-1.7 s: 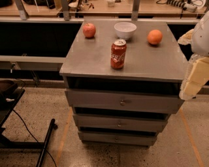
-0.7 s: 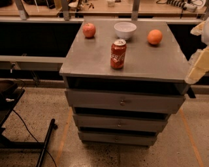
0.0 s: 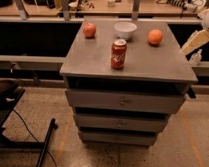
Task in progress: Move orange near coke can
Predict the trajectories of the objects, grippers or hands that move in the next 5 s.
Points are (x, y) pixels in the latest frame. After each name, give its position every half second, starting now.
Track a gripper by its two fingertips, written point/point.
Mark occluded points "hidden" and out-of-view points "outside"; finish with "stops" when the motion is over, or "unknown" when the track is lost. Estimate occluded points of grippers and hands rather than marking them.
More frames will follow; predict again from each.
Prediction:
orange: (155, 37) (155, 37) (155, 37) (155, 37) (155, 37) (157, 37) (160, 37) (161, 38) (160, 41) (155, 41) (153, 41)
white robot gripper with yellow fingers: (182, 53)/(199, 15) (168, 43)/(190, 14) (154, 34)/(180, 13) (151, 32)/(176, 16) (147, 36)/(169, 23) (150, 35)/(167, 24) (154, 35)/(166, 26) (157, 33)/(165, 28) (160, 30)/(162, 28) (157, 35)/(158, 32) (155, 34)/(157, 31)

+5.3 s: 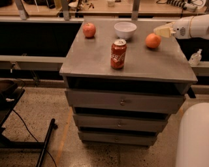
orange: (153, 41) (153, 41) (153, 41) (153, 41) (153, 40) (152, 40) (154, 41) (153, 43) (153, 47) (152, 51) (147, 57)
white robot gripper with yellow fingers: (154, 31)/(156, 29) (152, 35)/(165, 25) (154, 42)/(176, 26) (151, 47)/(169, 32) (146, 47)/(156, 37) (146, 46)/(156, 36) (149, 49)/(158, 37) (148, 51)/(157, 39) (148, 56)/(156, 42) (148, 60)/(155, 45) (143, 66)/(150, 50)

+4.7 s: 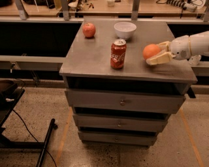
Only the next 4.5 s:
orange: (152, 53) (145, 59) (138, 65) (137, 63) (136, 61) (135, 61) (136, 62) (137, 63) stops
white robot gripper with yellow fingers: (148, 62)/(154, 47) (141, 68)/(148, 52) (135, 74)/(141, 57) (134, 72)/(140, 56) (132, 70)/(139, 54) (131, 70)/(138, 54) (133, 74)/(138, 52) (135, 78)/(139, 50) (146, 71)/(149, 42) (157, 65)/(159, 35)

